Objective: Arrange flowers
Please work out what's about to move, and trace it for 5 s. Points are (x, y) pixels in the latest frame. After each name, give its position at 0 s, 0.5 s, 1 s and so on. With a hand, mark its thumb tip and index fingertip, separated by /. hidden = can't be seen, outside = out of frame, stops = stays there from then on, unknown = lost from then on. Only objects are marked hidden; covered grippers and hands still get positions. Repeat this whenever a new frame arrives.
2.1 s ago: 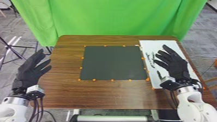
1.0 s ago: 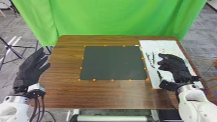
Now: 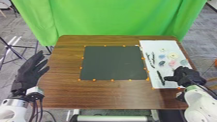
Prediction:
narrow dark green sprig: (161, 78) (161, 78) (160, 78) (158, 78) (150, 62) (120, 58) (98, 70) (96, 70) stops
left black-gloved robot hand: (49, 67)/(47, 60) (49, 67)/(48, 60) (50, 68)/(49, 61) (48, 68)/(48, 60) (40, 68)/(40, 61) (39, 77)/(39, 69) (43, 74)/(43, 67) (46, 74)/(47, 67) (48, 73)/(49, 66) (49, 73)/(49, 66) (47, 74)/(48, 67)
right black-gloved robot hand: (164, 78)/(174, 71) (158, 81)/(168, 74) (158, 83)/(163, 76) (156, 84)/(158, 77) (147, 67)/(150, 62) (118, 63)/(120, 57) (96, 75)/(98, 68) (94, 75)/(95, 68) (93, 75)/(95, 68) (93, 75)/(95, 68) (93, 75)/(97, 66)

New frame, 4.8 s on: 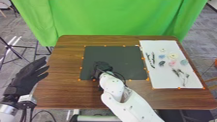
left black-gloved robot hand: (48, 74)/(49, 66) (46, 76)/(47, 68) (46, 76)/(46, 69) (46, 76)/(47, 69) (46, 76)/(47, 69) (46, 77)/(46, 70) (45, 77)/(46, 70) (45, 77)/(46, 70) (44, 77)/(44, 70) stops
right black-gloved robot hand: (92, 76)/(95, 67) (94, 74)/(99, 64) (91, 76)/(85, 69) (89, 80)/(87, 72) (89, 82)/(88, 73) (91, 81)/(90, 73) (92, 78)/(89, 68) (104, 73)/(102, 63) (142, 72)/(147, 64) (179, 72)/(193, 65) (181, 76)/(190, 70)

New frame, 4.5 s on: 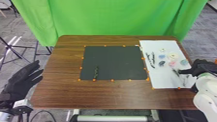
branching light green sprig: (181, 76) (183, 76) (185, 76) (178, 70) (165, 59) (144, 55) (123, 65) (115, 68) (114, 69) stops
right black-gloved robot hand: (179, 72)/(193, 65) (181, 76)/(190, 70) (183, 80)/(188, 74) (175, 76)/(179, 70) (162, 65)/(165, 60) (140, 61)/(143, 56) (119, 72)/(121, 65) (111, 75)/(114, 68) (110, 75)/(113, 68) (110, 75)/(113, 68) (108, 76)/(113, 68)

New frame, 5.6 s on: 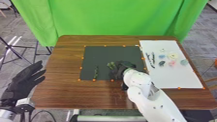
right black-gloved robot hand: (111, 75)/(116, 67) (110, 73)/(116, 66) (109, 72)/(115, 65) (108, 72)/(115, 65) (113, 68)/(119, 61) (112, 72)/(115, 66) (110, 74)/(114, 68) (109, 76)/(113, 69) (110, 76)/(113, 69) (121, 68)/(126, 62) (142, 57)/(150, 50)

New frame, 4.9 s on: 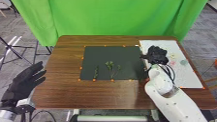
forked dark green sprig: hidden (151, 60) (151, 60) (150, 60) (149, 61) (148, 61) (148, 61) (146, 61) (145, 62) (139, 66) (133, 69)
right black-gloved robot hand: (140, 56)/(149, 50) (146, 60)/(155, 53) (148, 63)/(154, 56) (148, 64)/(151, 58) (146, 64)/(150, 59) (146, 62)/(152, 54) (143, 62)/(150, 56) (142, 64)/(148, 58) (142, 65)/(146, 59) (137, 68)/(140, 62) (132, 72)/(134, 65)

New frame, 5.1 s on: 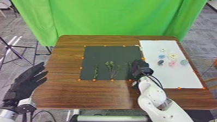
forked dark green sprig: (132, 69) (130, 70) (129, 71) stops
right black-gloved robot hand: (131, 72)/(133, 65) (129, 74)/(131, 66) (127, 76)/(130, 68) (125, 77)/(129, 68) (126, 70)/(134, 64) (130, 65)/(138, 60) (130, 67)/(137, 63) (130, 69)/(137, 66) (129, 69)/(134, 65) (141, 65)/(148, 59) (154, 63)/(159, 53)

